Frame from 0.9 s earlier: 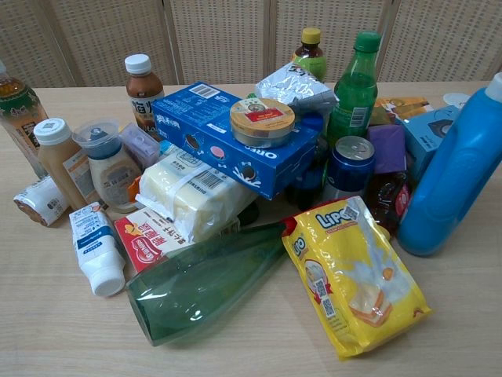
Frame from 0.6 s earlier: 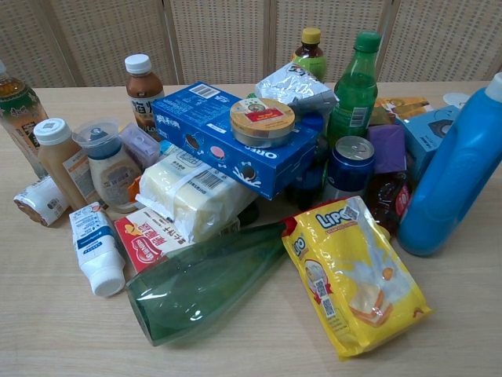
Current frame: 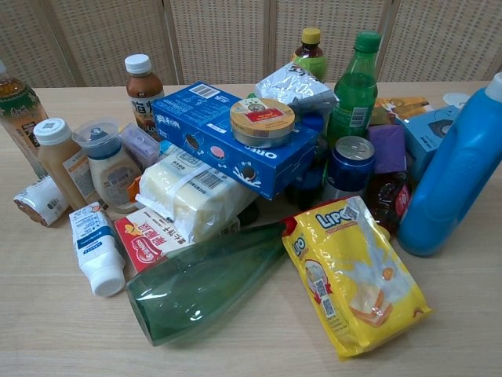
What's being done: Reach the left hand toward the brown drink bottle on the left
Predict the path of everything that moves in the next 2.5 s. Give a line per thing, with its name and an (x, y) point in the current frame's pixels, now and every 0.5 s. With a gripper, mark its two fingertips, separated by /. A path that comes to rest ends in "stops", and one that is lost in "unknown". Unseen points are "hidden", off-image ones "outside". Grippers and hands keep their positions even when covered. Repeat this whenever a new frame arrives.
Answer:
brown tea bottle with green label: (26, 126) (26, 126) (26, 126) (26, 126) (27, 126) (25, 103)
robot gripper with grey fingers: outside outside outside (36, 131)/(24, 109) (41, 132)/(34, 113) (36, 87)/(17, 74)

